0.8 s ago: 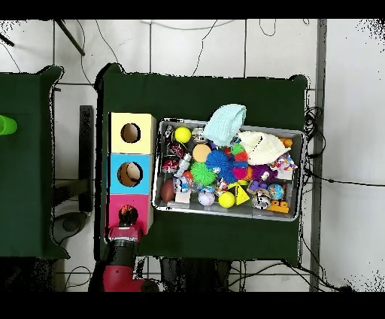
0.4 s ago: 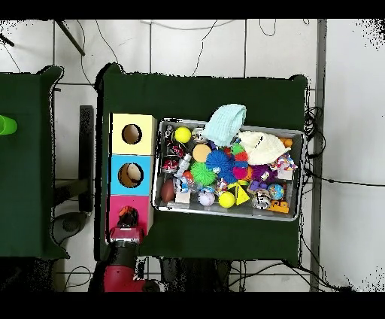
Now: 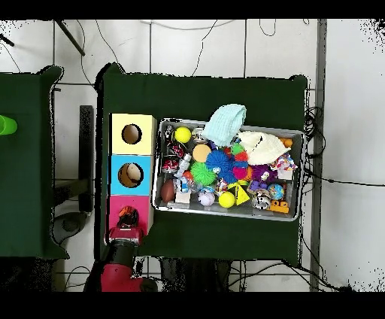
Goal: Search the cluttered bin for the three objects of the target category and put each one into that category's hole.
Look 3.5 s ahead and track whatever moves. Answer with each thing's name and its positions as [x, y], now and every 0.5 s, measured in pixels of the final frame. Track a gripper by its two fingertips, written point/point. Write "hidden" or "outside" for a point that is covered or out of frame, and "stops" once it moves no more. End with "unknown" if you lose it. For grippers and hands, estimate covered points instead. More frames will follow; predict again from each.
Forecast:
gripper: [130, 210]/[139, 209] [129, 213]/[138, 213] [128, 221]/[138, 221] [125, 230]/[138, 232] [128, 219]/[141, 221] [164, 209]/[177, 211] [187, 213]/[200, 216] [192, 215]/[205, 219]

